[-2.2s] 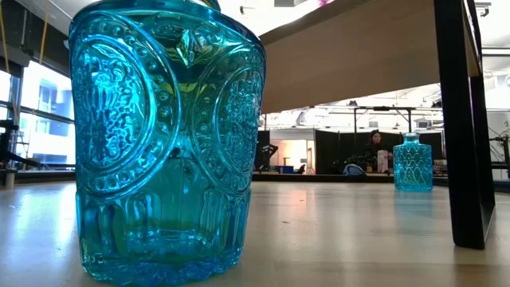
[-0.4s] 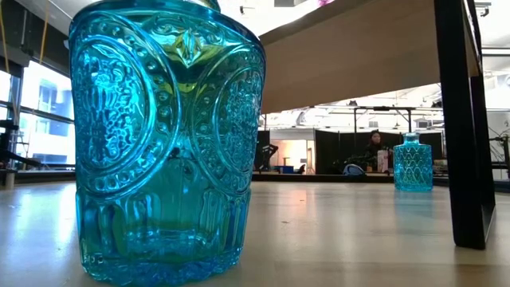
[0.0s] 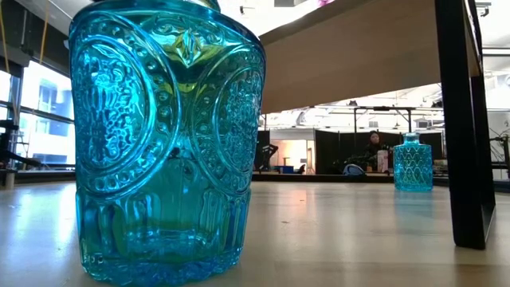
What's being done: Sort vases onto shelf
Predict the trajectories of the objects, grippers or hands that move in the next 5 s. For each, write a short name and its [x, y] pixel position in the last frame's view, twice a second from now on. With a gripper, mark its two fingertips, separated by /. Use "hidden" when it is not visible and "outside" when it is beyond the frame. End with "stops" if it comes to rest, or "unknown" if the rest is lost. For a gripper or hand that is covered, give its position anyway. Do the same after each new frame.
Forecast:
right gripper: outside outside outside outside outside outside outside outside [417, 125]/[427, 130] [405, 131]/[415, 136] [404, 138]/[413, 139]

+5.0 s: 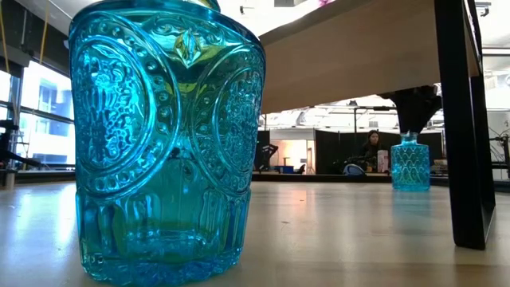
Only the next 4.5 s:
blue diamond-patterned glass vase: [410, 164] [418, 164] [418, 164] [419, 164] [414, 159] [387, 132] hidden [311, 4] [323, 17] [324, 22]
right gripper: [403, 138]/[413, 140] [412, 136]/[422, 138] [414, 128]/[423, 132] [414, 135]/[424, 137] [411, 136]/[420, 135] [388, 108]/[394, 109] outside outside outside outside

